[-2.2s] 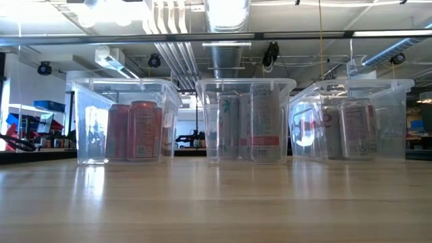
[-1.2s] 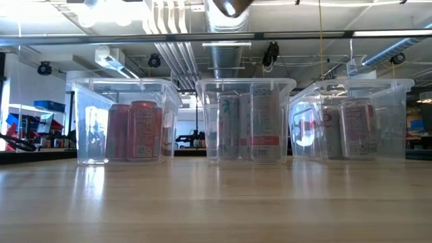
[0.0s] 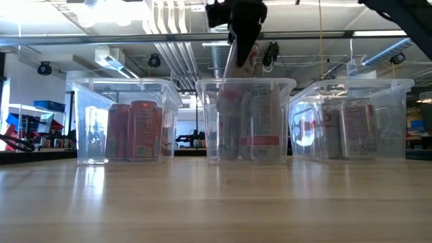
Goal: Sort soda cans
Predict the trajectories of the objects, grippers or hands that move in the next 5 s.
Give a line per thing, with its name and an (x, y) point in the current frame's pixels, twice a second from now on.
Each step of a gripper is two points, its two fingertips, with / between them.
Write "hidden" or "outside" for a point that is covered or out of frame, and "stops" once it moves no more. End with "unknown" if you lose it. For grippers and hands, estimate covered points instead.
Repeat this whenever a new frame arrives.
tall white can with red stripe: (237, 77) (234, 99) (233, 106) (234, 112) (235, 118) (236, 124) stops
left gripper: outside outside outside outside outside outside outside outside outside (110, 25)/(108, 36) (92, 20)/(102, 38)
right gripper: (240, 67)/(238, 72) (238, 87)/(237, 91) (236, 93)/(235, 97) (237, 85)/(236, 90) (238, 77)/(238, 83) (238, 69)/(239, 76) outside outside outside outside outside

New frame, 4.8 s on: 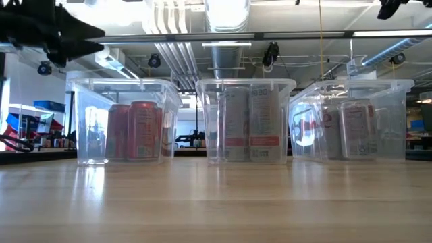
left gripper: (105, 33)/(104, 47) (74, 0)/(100, 23) (71, 22)/(99, 42) (71, 32)/(99, 51) (73, 34)/(101, 51) (74, 34)/(101, 52) outside outside outside outside (32, 0)/(62, 22)
right gripper: outside outside (333, 49)/(336, 41) (332, 54)/(336, 47) (332, 63)/(335, 56) (331, 68)/(334, 62) stops

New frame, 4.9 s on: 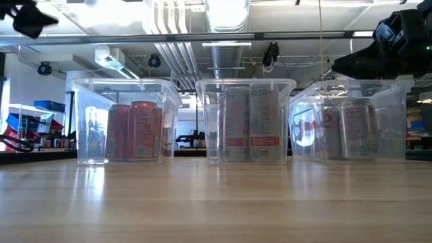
left gripper: (28, 0)/(58, 22) (47, 2)/(77, 25) (66, 5)/(96, 28) (69, 22)/(98, 43) (74, 35)/(101, 53) (81, 39)/(105, 55) (84, 41)/(106, 57) (84, 38)/(106, 54) (83, 24)/(105, 42) stops

